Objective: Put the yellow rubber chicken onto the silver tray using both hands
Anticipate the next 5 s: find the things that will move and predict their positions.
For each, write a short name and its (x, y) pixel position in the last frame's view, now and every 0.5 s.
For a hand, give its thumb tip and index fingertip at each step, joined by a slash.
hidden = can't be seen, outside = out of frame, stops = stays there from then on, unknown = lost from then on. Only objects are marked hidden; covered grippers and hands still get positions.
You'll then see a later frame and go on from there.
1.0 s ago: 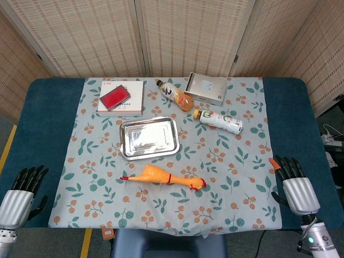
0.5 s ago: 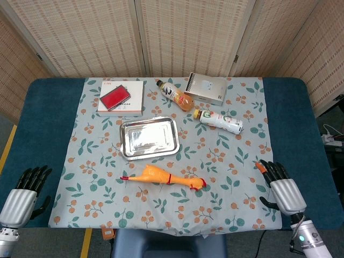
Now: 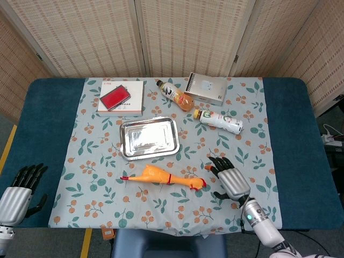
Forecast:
yellow rubber chicken: (162, 177) (162, 177) (162, 178) (166, 178) (167, 176) (159, 174) (150, 172) (144, 169) (141, 170) (142, 170) (143, 173)
left robot hand: (46, 195)/(47, 167) (45, 195)/(47, 167) (45, 194)/(47, 166) (46, 194)/(49, 167) (74, 199)/(79, 170) (109, 198)/(116, 168) (129, 189)/(135, 159) (134, 182)/(137, 151) (132, 178)/(135, 147) (132, 179)/(136, 153) (133, 181)/(137, 162)
right robot hand: (214, 193)/(205, 167) (182, 191)/(176, 171) (180, 188)/(178, 172) (184, 182)/(183, 171) (187, 179)/(186, 169) (179, 178)/(179, 168) (169, 177)/(169, 167) (162, 176)/(164, 166) (159, 178)/(161, 168) (161, 178)/(162, 168) (162, 179)/(163, 169)

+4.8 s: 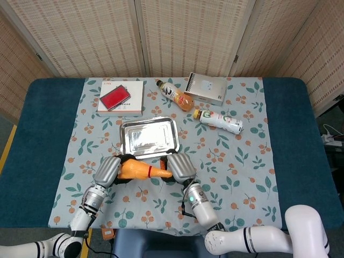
yellow rubber chicken: (143, 170) (144, 176) (147, 174) (147, 175) (148, 177) (154, 170) (161, 157) (159, 146) (150, 146) (150, 140) (151, 140)
silver tray: (149, 138) (149, 138) (149, 138) (149, 138) (149, 138) (149, 138) (149, 138) (149, 138) (140, 140) stops
left robot hand: (133, 178)/(136, 159) (134, 185)/(139, 167) (138, 184)/(142, 153) (138, 183)/(144, 166) (139, 186)/(145, 166) (135, 185)/(140, 158) (105, 172)/(106, 141) (82, 163)/(80, 133) (81, 160)/(78, 130) (82, 160)/(79, 130) (70, 174)/(67, 144)
right robot hand: (162, 178)/(163, 168) (163, 180)/(163, 170) (165, 180)/(165, 170) (165, 180)/(165, 170) (166, 180)/(166, 170) (172, 175)/(173, 165) (178, 164)/(179, 154) (175, 154)/(177, 144) (164, 153)/(163, 141) (163, 149)/(160, 123) (197, 164)/(195, 133)

